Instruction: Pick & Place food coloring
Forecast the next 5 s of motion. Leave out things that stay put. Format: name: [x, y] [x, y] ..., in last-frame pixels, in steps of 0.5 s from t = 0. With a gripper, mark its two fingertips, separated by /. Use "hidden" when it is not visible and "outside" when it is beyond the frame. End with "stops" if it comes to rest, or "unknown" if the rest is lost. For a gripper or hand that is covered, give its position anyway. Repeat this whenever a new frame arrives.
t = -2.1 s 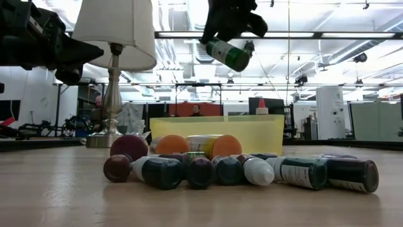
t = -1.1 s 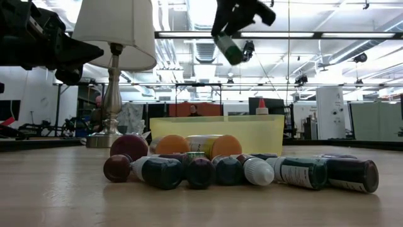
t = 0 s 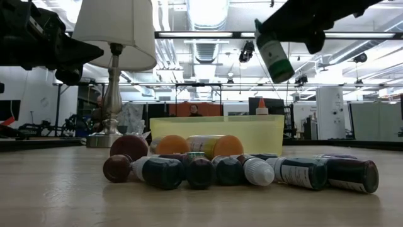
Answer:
green food coloring bottle: [273, 54] [268, 45] [256, 16] hidden hidden hidden hidden hidden hidden hidden hidden
robot's left gripper: [101, 55]/[101, 55] [101, 55]/[101, 55] [101, 55]/[101, 55] [101, 55]/[101, 55] [101, 54]/[101, 54] [100, 31]/[100, 31] [103, 31]/[103, 31] outside outside outside outside
robot's right gripper: [257, 31]/[259, 37] [253, 14]/[252, 21] outside/[245, 1] outside outside outside outside outside outside outside outside

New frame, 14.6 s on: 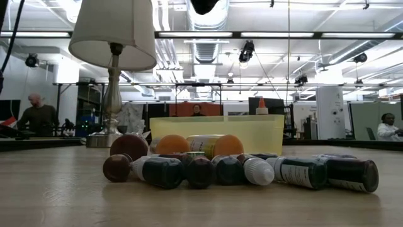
green food coloring bottle: hidden hidden [248, 13] [241, 57] [235, 97] [233, 121] [231, 125] stops
robot's right gripper: outside outside outside [233, 40]/[236, 44] [235, 89]/[237, 91] [230, 111]/[233, 112] [227, 116]/[230, 117] [227, 115]/[230, 116] [225, 113]/[232, 115] [224, 75]/[231, 82] [234, 14]/[234, 30]

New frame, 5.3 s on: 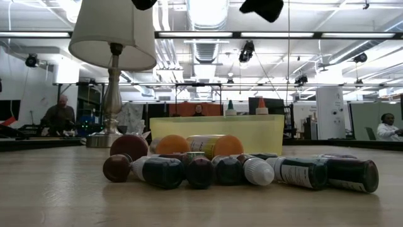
robot's left gripper: outside outside outside outside outside outside [103, 12]/[103, 12] [96, 18]/[96, 18] [94, 44]/[94, 44] [93, 47]/[93, 47] [93, 48]/[93, 48]
robot's right gripper: outside/[241, 10] outside outside outside outside outside outside outside outside [234, 5]/[233, 23] [207, 37]/[216, 56]

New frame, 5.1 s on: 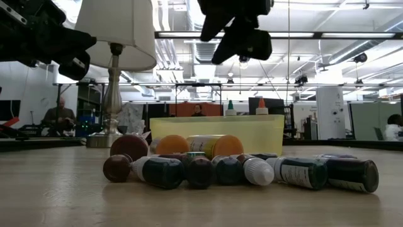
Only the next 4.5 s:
yellow-orange food coloring bottle: [210, 148] [210, 148] [210, 148] [210, 148] [212, 148] [219, 148] [223, 147] [213, 123] [176, 34] hidden
robot's right gripper: [203, 45]/[213, 63] [191, 86]/[207, 96] [197, 108]/[215, 113] [189, 119]/[217, 127] [205, 140]/[234, 143] [208, 159]/[236, 159] [224, 160]/[242, 159] [214, 140]/[227, 142] [165, 3]/[175, 20] outside

